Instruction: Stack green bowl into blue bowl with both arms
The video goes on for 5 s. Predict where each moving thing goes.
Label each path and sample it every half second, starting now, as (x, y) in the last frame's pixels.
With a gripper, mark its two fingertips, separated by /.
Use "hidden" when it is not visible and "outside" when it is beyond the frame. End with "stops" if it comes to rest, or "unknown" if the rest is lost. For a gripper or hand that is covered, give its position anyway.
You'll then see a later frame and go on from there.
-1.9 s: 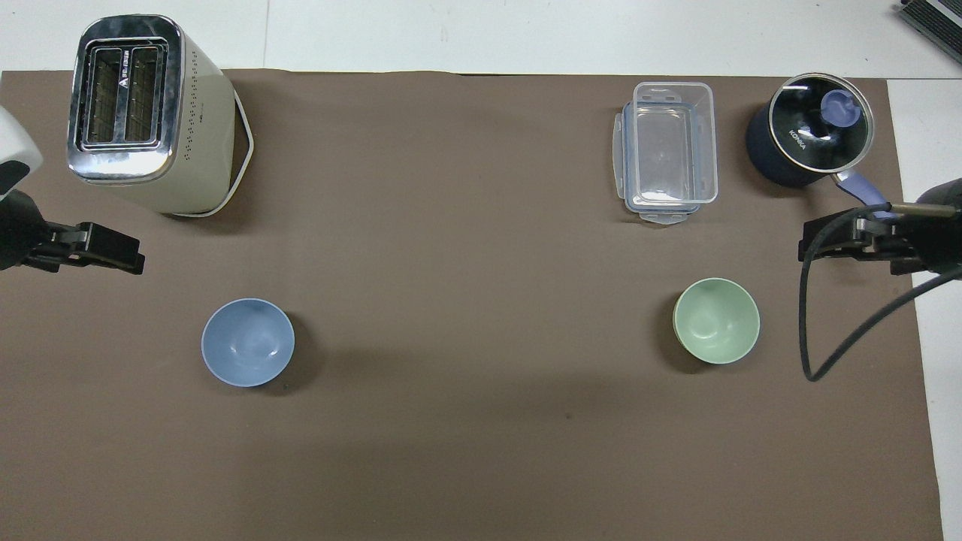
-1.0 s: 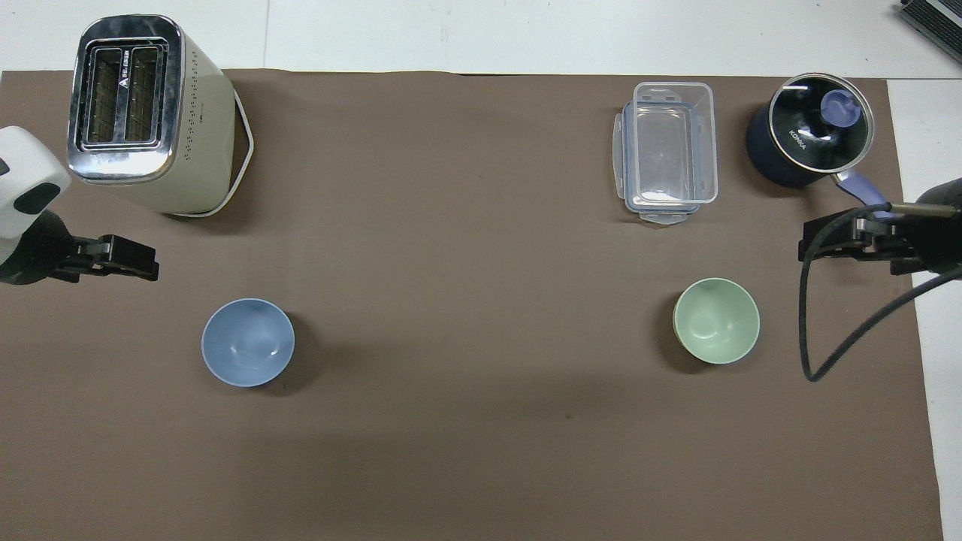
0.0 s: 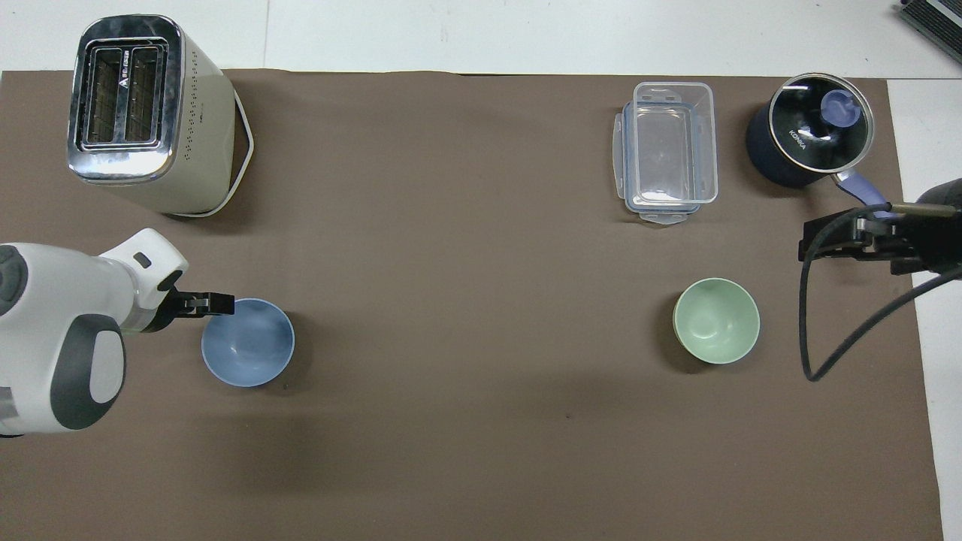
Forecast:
blue bowl: (248, 343) (255, 319) (244, 299) (270, 296) (379, 317) (433, 350) (439, 370) stops
robot's left gripper: (224, 305)/(168, 307) (230, 313)/(214, 313) (206, 296)/(202, 296) (224, 293)/(221, 293) (340, 312)/(336, 312) (408, 342)/(405, 342) (415, 328)/(378, 327) (324, 271)/(265, 271) (194, 251)/(127, 248) (120, 244)/(39, 237) (117, 243)/(37, 237)
robot's right gripper: (892, 263)/(805, 251) (892, 263)/(805, 251) (892, 263)/(805, 251) (892, 263)/(805, 251) (892, 263)/(805, 251) (892, 263)/(805, 251) (894, 263)/(806, 251) (904, 253)/(817, 240) (854, 263)/(781, 257) (812, 295)/(753, 295) (773, 303)/(720, 303)

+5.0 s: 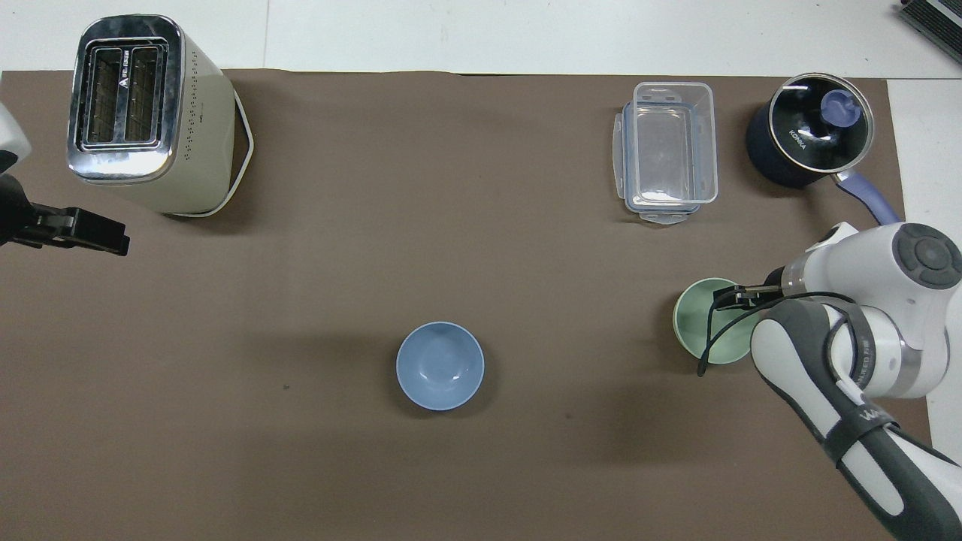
green bowl: (717, 320) (716, 320) (711, 307) (586, 310) (464, 341) (444, 354) (438, 363) stops
robot's right gripper: (772, 304)/(719, 304) (749, 309)/(732, 311) (748, 302)/(745, 302) (619, 300)/(616, 301) (503, 339)/(500, 339) (493, 347)/(490, 347) (482, 356)/(480, 357) (499, 343)/(461, 348) (605, 297)/(542, 291) (785, 238)/(713, 224) (867, 242)/(780, 228)

